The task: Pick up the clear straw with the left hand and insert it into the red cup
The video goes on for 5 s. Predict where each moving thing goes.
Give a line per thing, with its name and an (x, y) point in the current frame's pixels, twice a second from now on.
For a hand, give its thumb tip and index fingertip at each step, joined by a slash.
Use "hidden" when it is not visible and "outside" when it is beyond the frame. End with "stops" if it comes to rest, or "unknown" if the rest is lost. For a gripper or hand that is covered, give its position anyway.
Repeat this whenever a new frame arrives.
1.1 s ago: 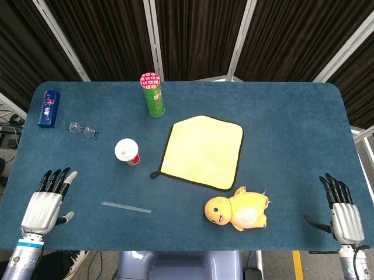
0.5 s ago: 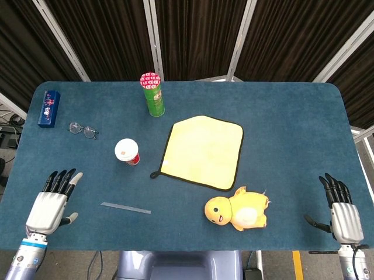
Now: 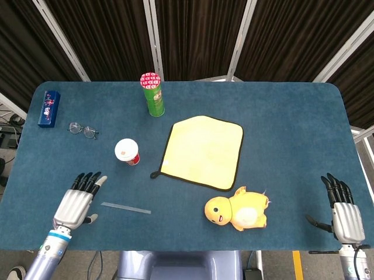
clear plastic straw: (126, 208) (126, 208) (126, 208) (126, 208) (126, 207) (129, 197) (136, 182) (131, 161) (121, 143) (121, 142) (124, 143)
left robot hand: (96, 215)/(106, 177) (116, 211)/(122, 192) (127, 210)/(130, 203) (129, 212)/(131, 206) (130, 211)/(132, 206) (133, 201)/(134, 196) (142, 186)/(142, 181) (136, 162)/(137, 157) (123, 143)/(124, 138) (121, 141)/(121, 137) (125, 144)/(126, 139)

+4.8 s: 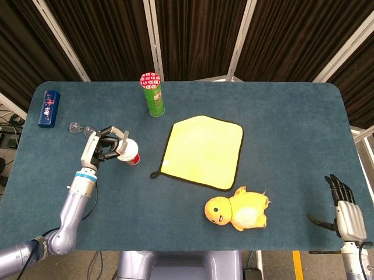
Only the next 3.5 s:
clear plastic straw: (124, 143) (124, 143) (125, 145) (125, 147) (124, 150) (123, 152) stops
left robot hand: (125, 143)/(126, 139) (125, 144)/(126, 139) (126, 145)/(126, 140) (126, 148)/(126, 142) (122, 149)/(120, 139) (120, 151)/(116, 137) (107, 166)/(102, 139) (89, 185)/(84, 143)

